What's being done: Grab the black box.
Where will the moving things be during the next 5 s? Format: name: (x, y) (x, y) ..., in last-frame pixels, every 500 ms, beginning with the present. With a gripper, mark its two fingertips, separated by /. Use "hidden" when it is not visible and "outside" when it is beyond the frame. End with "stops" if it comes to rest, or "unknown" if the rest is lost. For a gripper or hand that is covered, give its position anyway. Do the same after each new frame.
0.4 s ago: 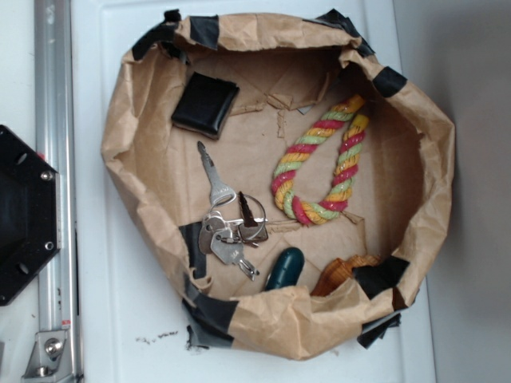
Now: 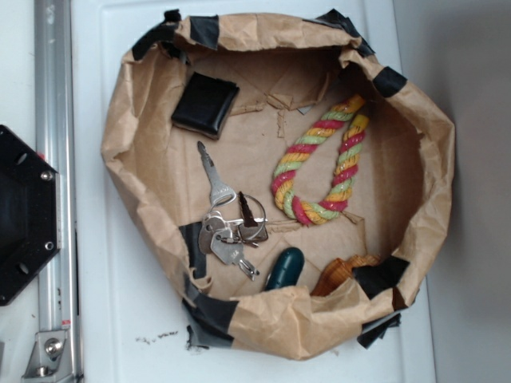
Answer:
robot's right gripper: outside/(5, 282) (136, 134)/(176, 233) (226, 110)/(295, 161) (181, 95)/(244, 135) (177, 89)/(238, 129) (177, 89)/(238, 129) (172, 93)/(231, 130) (176, 73)/(236, 105) (175, 68)/(232, 103) (167, 73)/(223, 109) (182, 84)/(221, 111)

